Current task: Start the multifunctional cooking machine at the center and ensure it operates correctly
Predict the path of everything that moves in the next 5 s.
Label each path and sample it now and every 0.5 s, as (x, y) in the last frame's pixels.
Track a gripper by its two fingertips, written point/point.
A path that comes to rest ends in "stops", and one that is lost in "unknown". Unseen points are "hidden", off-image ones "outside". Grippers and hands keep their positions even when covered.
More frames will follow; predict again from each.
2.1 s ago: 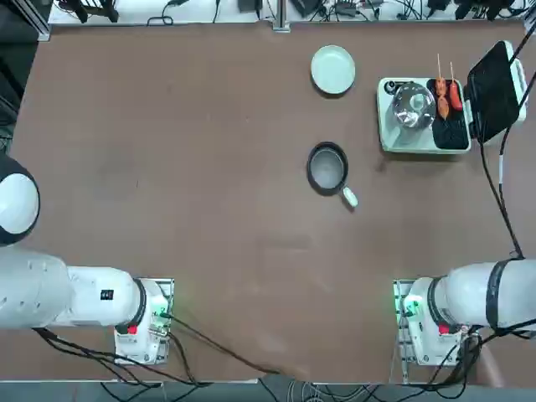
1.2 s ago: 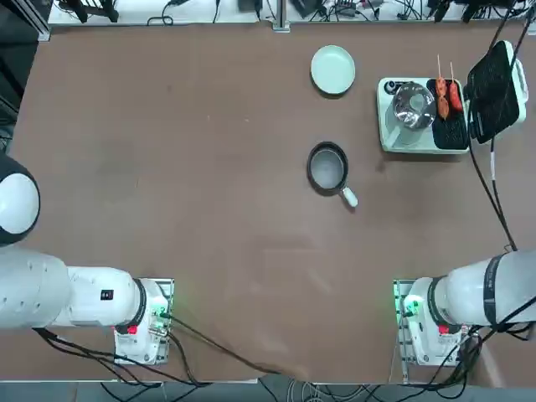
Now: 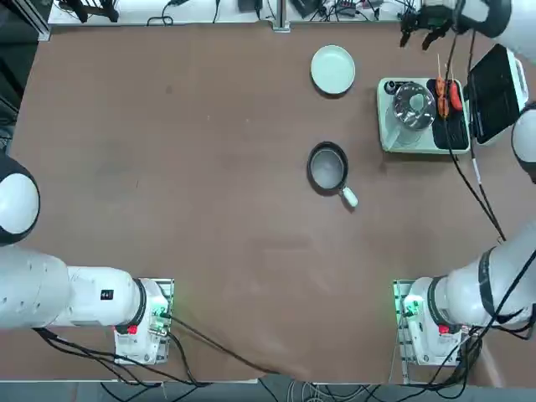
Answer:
right gripper: (402, 45)/(425, 48) (391, 59)/(410, 64) (387, 72)/(403, 77) (386, 78)/(399, 84) (385, 79)/(398, 86) (384, 80)/(397, 87) (383, 81)/(395, 88) (384, 83)/(395, 88) (385, 84)/(394, 89) stops

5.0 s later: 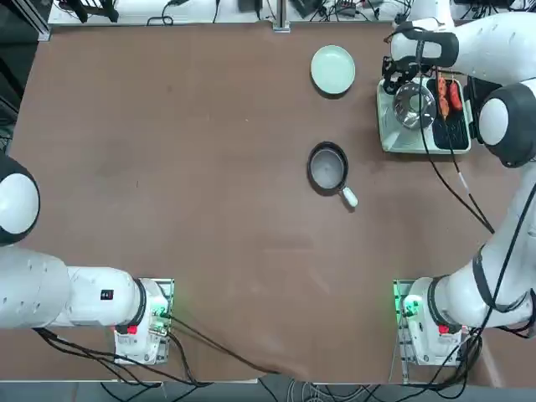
right gripper: (386, 86)/(393, 90) (386, 88)/(392, 91) (387, 89)/(392, 91) (387, 90)/(392, 92) (388, 90)/(392, 92) (388, 90)/(392, 93) (389, 89)/(392, 93) (390, 88)/(393, 92) (395, 84)/(399, 88) (402, 75)/(408, 78) (415, 52)/(428, 50)

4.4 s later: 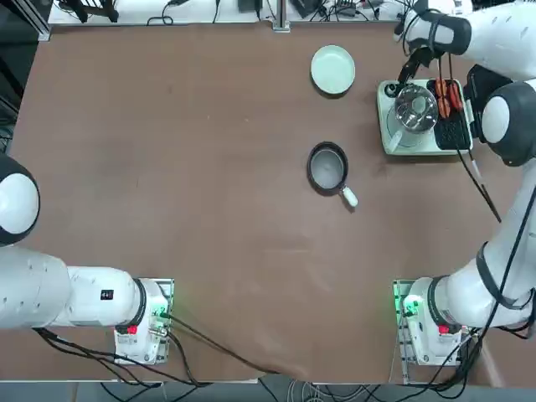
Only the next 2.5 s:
right gripper: (399, 80)/(403, 85) (412, 57)/(423, 57) (424, 34)/(443, 30) (439, 16)/(467, 13) (459, 13)/(490, 13) (466, 20)/(499, 21)

